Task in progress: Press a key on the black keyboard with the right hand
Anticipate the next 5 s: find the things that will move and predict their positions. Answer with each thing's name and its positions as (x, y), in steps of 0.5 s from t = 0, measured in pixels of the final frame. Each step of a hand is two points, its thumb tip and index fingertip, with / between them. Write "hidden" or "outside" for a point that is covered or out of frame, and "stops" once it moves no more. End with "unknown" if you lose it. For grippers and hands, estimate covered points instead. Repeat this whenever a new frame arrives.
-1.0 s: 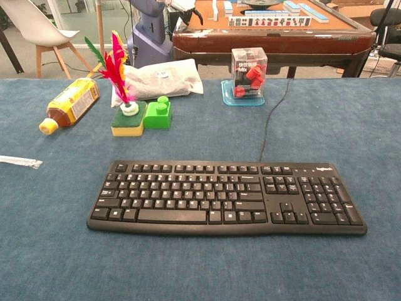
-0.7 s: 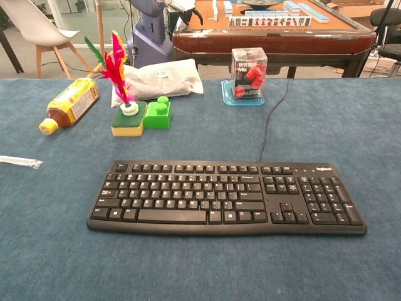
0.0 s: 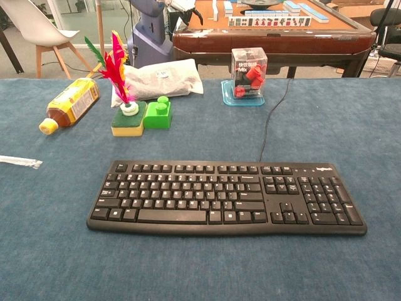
white and black robot hand: outside (317, 116)/(303, 136) (264, 125)/(256, 143) (250, 137)/(243, 155) (245, 148)/(236, 163) (244, 151)/(234, 166) (242, 154)/(234, 169) (248, 130)/(235, 146) (299, 92)/(285, 110) outside outside

